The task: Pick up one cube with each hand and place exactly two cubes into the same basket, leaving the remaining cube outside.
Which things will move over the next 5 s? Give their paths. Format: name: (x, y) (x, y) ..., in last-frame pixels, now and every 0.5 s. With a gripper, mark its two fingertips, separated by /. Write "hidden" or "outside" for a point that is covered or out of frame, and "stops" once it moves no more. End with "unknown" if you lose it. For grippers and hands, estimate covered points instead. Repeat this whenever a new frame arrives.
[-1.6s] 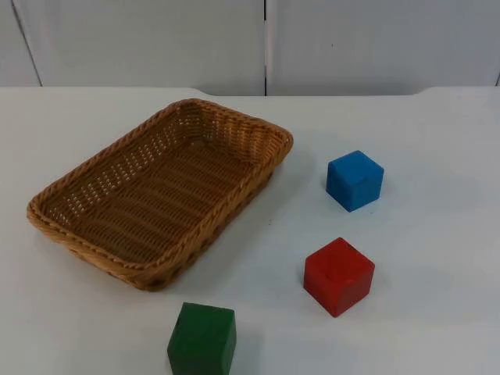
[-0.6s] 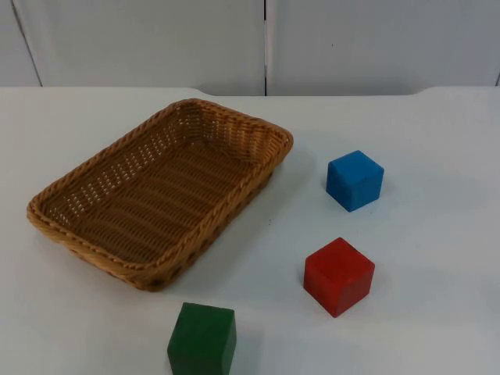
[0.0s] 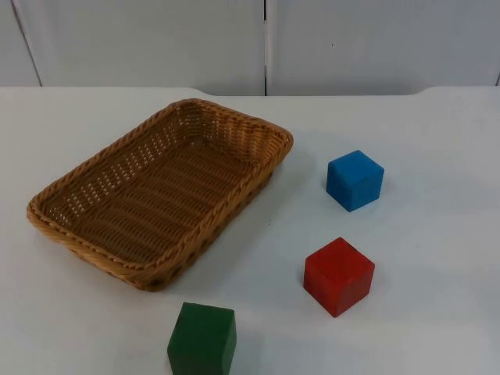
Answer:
robot's left gripper: outside outside outside outside outside outside outside/(27, 188) (59, 248)/(164, 252) (146, 302)/(244, 310) (160, 330)/(251, 339) (169, 345)/(256, 356)
robot's right gripper: outside outside outside outside outside (444, 45)/outside (396, 101)/(454, 88) (354, 131)/(409, 112) (316, 186)/(367, 158) (313, 227)/(362, 198) (308, 255)/(356, 225)

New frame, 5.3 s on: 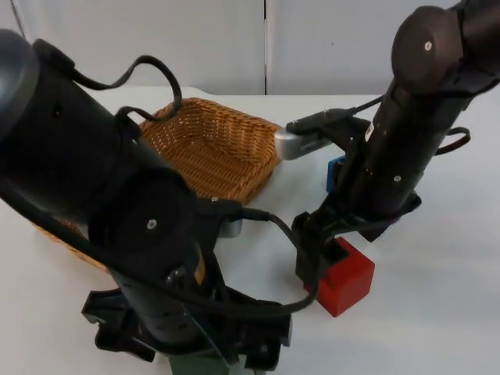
green cube: (202, 343) (202, 343) (202, 343) (204, 343) (209, 328) (213, 255) (186, 143) (156, 148) (134, 148) (111, 147) (136, 183)
red cube: (339, 277) (339, 277) (339, 277) (343, 271) (359, 237) (383, 159) (405, 60) (396, 55) (341, 50) (286, 46) (241, 116)
robot's left gripper: (170, 357)/(256, 368) (172, 356)/(257, 367) (172, 357)/(257, 369) (174, 356)/(257, 368) (188, 363)/(234, 369) (193, 273)/(246, 272) (152, 156)/(211, 149) (134, 164)/(192, 167) (111, 129)/(164, 136) (89, 151)/(132, 156) (120, 186)/(157, 193)
robot's right gripper: (310, 273)/(357, 242) (308, 271)/(355, 241) (308, 285)/(355, 254) (321, 281)/(346, 264) (325, 266)/(350, 248) (348, 169)/(373, 149) (369, 71)/(399, 51) (369, 72)/(400, 54) (351, 44)/(383, 27) (258, 50)/(287, 38) (217, 116)/(243, 108)

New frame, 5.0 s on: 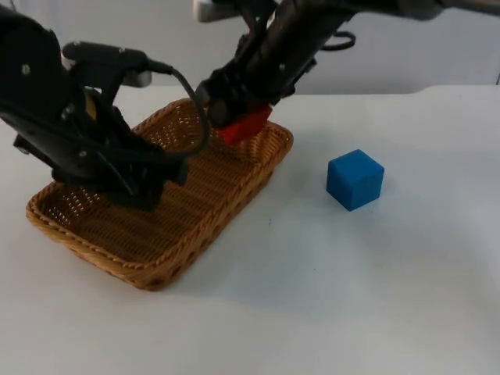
green cube: (136, 183) (143, 198) (151, 209) (154, 209) stops
red cube: (241, 116) (232, 142) (218, 160) (211, 160) stops
robot's left gripper: (120, 186)/(157, 193) (131, 208)/(166, 216) (121, 208)/(175, 220) (90, 128)/(161, 141) outside outside outside outside outside outside outside
robot's right gripper: (217, 116)/(243, 108) (207, 148)/(231, 140) (196, 147)/(230, 136) (187, 5)/outside outside outside outside outside outside outside outside

